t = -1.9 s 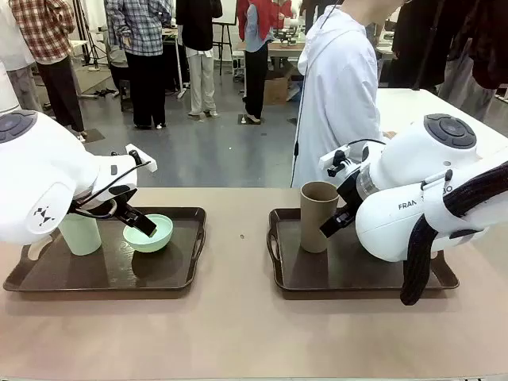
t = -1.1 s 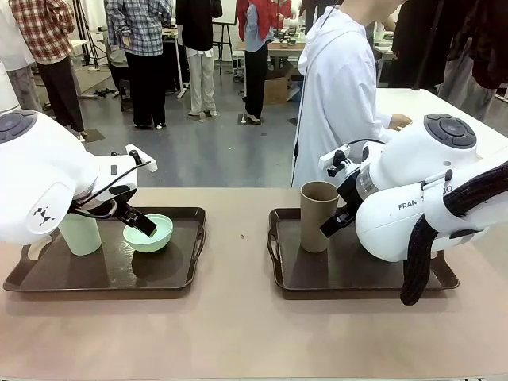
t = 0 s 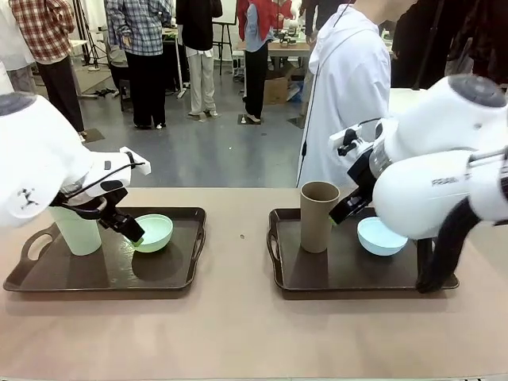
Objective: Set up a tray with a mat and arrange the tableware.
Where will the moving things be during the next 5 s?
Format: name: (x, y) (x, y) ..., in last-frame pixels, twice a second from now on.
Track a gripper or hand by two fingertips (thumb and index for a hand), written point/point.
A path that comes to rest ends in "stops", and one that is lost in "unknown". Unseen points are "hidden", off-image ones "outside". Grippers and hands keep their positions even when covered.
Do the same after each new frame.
teal cloth mat: hidden hidden (407, 127) (403, 130) (393, 132) (374, 134) (354, 135) (325, 140) (282, 146) (262, 144) (236, 145)
hand on the left: outside outside outside outside (397, 125)/(400, 135) (370, 128)/(372, 137) (343, 130)/(344, 139) (306, 133)/(305, 142) (262, 134)/(256, 141) (249, 128)/(242, 133) (225, 129)/(218, 134)
hand on the right: outside outside (411, 109)/(421, 107) (401, 112)/(410, 114) (388, 114)/(396, 119) (371, 116)/(379, 121) (354, 117)/(361, 124) (333, 124)/(340, 131) (302, 135)/(309, 143) (282, 139)/(286, 148) (255, 142)/(259, 151)
robot's left gripper: (136, 243)/(109, 226) (109, 258)/(79, 240) (103, 256)/(71, 239) (95, 245)/(67, 232) (43, 203)/(30, 214) (4, 197)/outside stops
robot's right gripper: (363, 203)/(334, 221) (402, 216)/(367, 234) (411, 228)/(375, 245) (418, 232)/(382, 239) (477, 205)/(450, 188) outside outside outside stops

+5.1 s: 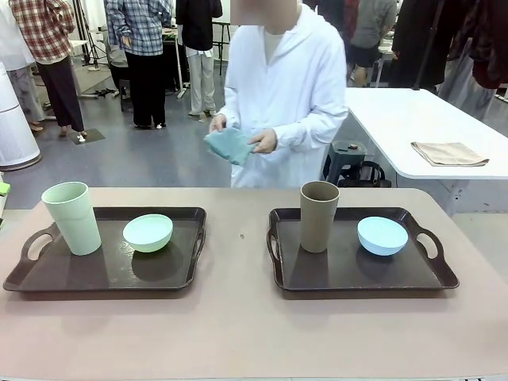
teal cloth mat: (230, 145) (190, 147) (151, 149) (135, 156) (125, 164) (125, 164) (124, 165) (127, 165) (137, 164) stops
hand on the left: (220, 129)/(213, 134) (180, 130)/(174, 136) (140, 132)/(136, 137) (120, 138)/(113, 143) (105, 147)/(94, 151) (103, 149)/(91, 153) (100, 150)/(89, 154) (103, 150)/(91, 154) (116, 147)/(103, 151) (121, 139)/(107, 141) (135, 130)/(121, 130)
hand on the right: (249, 142)/(253, 152) (207, 144)/(210, 154) (165, 146)/(167, 156) (156, 149)/(160, 160) (155, 152)/(162, 165) (156, 151)/(163, 163) (157, 150)/(164, 161) (161, 151)/(168, 161) (170, 151)/(176, 161) (176, 154)/(177, 164) (164, 135)/(156, 152)
robot's left gripper: (5, 194)/outside (5, 194)/outside (5, 194)/outside (5, 194)/outside (5, 194)/outside (5, 194)/outside (5, 194)/outside (5, 194)/outside (5, 194)/outside (0, 191)/outside outside
robot's right gripper: outside outside outside outside outside outside outside outside outside (493, 213)/(480, 181) (413, 181)/(380, 152)

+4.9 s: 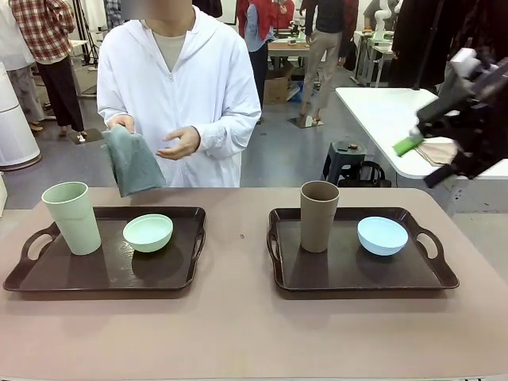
teal cloth mat: (133, 162) (145, 159) (147, 162) (148, 164) (148, 161) (155, 161) (158, 154) (154, 150) (148, 148) (149, 147) (159, 147)
hand on the left: (131, 131)/(116, 130) (151, 125)/(140, 129) (155, 129)/(145, 134) (157, 130)/(147, 137) (148, 126)/(139, 133) (129, 133)/(119, 137) (105, 133)/(94, 137) (92, 125)/(81, 129) (96, 105)/(84, 108) (106, 85)/(101, 90) (129, 85)/(128, 93)
hand on the right: (165, 139)/(156, 153) (157, 121)/(152, 148) (162, 125)/(156, 145) (163, 127)/(156, 142) (163, 126)/(154, 139) (191, 134)/(184, 145) (220, 139)/(221, 150) (228, 142)/(231, 152) (220, 144)/(218, 154) (211, 143)/(209, 151) outside
robot's left gripper: outside outside/(1, 173) outside/(1, 173) (14, 180)/(15, 169) (21, 187)/(27, 171) (12, 190)/(24, 175) (7, 191)/(20, 176) (9, 190)/(22, 176) (9, 190)/(22, 176) (10, 196)/(29, 178) (5, 203)/(31, 184)
robot's right gripper: (430, 186)/(401, 156) (351, 169)/(311, 144) (351, 164)/(311, 138) (323, 183)/(279, 168) (281, 177)/(238, 168) (254, 182)/(212, 178) (222, 182)/(182, 180) (212, 183)/(173, 182) (213, 183)/(174, 182) (211, 190)/(173, 188) (202, 206)/(164, 205)

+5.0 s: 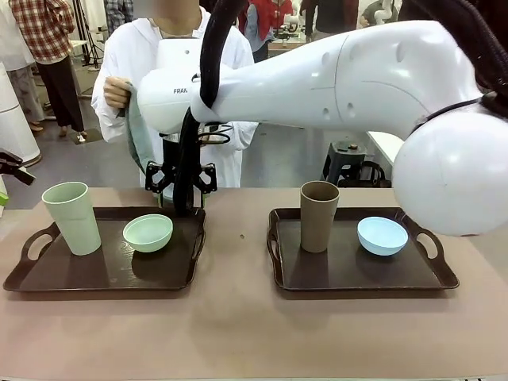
hand on the left: (129, 85)/(128, 93) (142, 94)/(138, 102) (140, 106)/(134, 113) (131, 106)/(129, 114) (129, 105)/(127, 114) (135, 107)/(128, 115) (139, 106)/(131, 114) (140, 105)/(134, 113) (138, 108)/(133, 116) (127, 114)/(121, 121) (128, 118)/(122, 125)
robot's left gripper: (5, 203)/(31, 184) (20, 196)/(38, 177) (32, 202)/(47, 184) (43, 213)/(60, 195) (43, 214)/(60, 196) (47, 224)/(67, 205) (52, 231)/(73, 213) (59, 237)/(81, 218) (68, 244)/(89, 225) (76, 244)/(90, 231) (79, 243)/(92, 230)
robot's right gripper: (202, 206)/(164, 205) (191, 211)/(155, 208) (185, 222)/(149, 221) (185, 222)/(149, 221) (186, 222)/(150, 221) (186, 225)/(150, 224) (185, 230)/(150, 229) (185, 237)/(149, 236) (184, 235)/(148, 234) (177, 236)/(153, 235) (173, 238)/(159, 237)

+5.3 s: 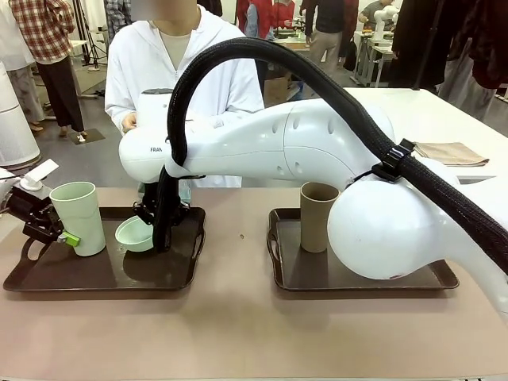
light green cup: (79, 218) (72, 209) (40, 169) (27, 143) stops
light green bowl: (140, 233) (139, 225) (139, 190) (138, 184) stops
teal cloth mat: (164, 157) (162, 156) (152, 152) (144, 134) (138, 164) (120, 201) (104, 228) (103, 254) (104, 259) stops
hand on the left: (139, 120)/(135, 127) (137, 121)/(132, 128) (113, 121)/(98, 122) (71, 78)/(78, 86) (63, 126)/(65, 135) (42, 185)/(34, 194) (8, 217)/(3, 230) (27, 218)/(13, 226) (52, 207)/(38, 212) (75, 195)/(66, 198) (115, 176)/(110, 181)
hand on the right: outside outside (190, 121)/(194, 132) (221, 92)/(219, 100) (215, 140)/(211, 150) (201, 198)/(195, 210) (184, 234)/(184, 251) (194, 224)/(204, 241) (204, 203)/(213, 217) (213, 182)/(217, 194) (221, 183)/(227, 189)
robot's left gripper: (87, 238)/(89, 237) (73, 241)/(90, 224) (41, 200)/(60, 180) (26, 174)/(46, 151) stops
robot's right gripper: (166, 237)/(162, 236) (165, 231)/(164, 231) (169, 192)/(167, 192) (172, 187)/(170, 187) stops

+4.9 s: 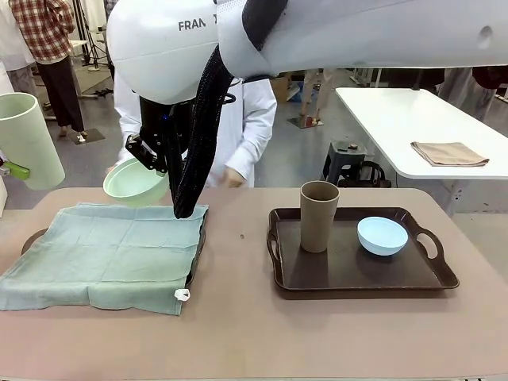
light green cup: (25, 141) (40, 157) (65, 186) (67, 187) (76, 202) (82, 207) (87, 211) (93, 216) stops
light green bowl: (136, 181) (142, 193) (152, 213) (151, 214) (155, 225) (155, 229) (154, 233) stops
hand on the left: (115, 176)/(110, 181) outside outside outside outside outside outside outside outside outside (416, 156)/(421, 160)
hand on the right: (221, 183)/(227, 189) outside outside outside outside outside outside outside outside outside (388, 136)/(397, 131)
robot's left gripper: (28, 175)/(47, 153) (40, 192)/(60, 169) (66, 215)/(84, 195) (69, 217)/(87, 197) (75, 230)/(93, 212) (85, 237)/(101, 220) (87, 241)/(105, 220) (85, 242)/(104, 219) (76, 241)/(95, 218) (51, 225)/(69, 204) (41, 195)/(46, 176)
robot's right gripper: (171, 185)/(169, 185) (174, 185)/(172, 185) (179, 217)/(177, 217) (178, 221)/(176, 221) (180, 232)/(178, 232) (175, 238)/(174, 238) (184, 239)/(167, 238) (186, 236)/(163, 234) (197, 226)/(161, 223) (216, 227)/(177, 225) (258, 224)/(212, 228)

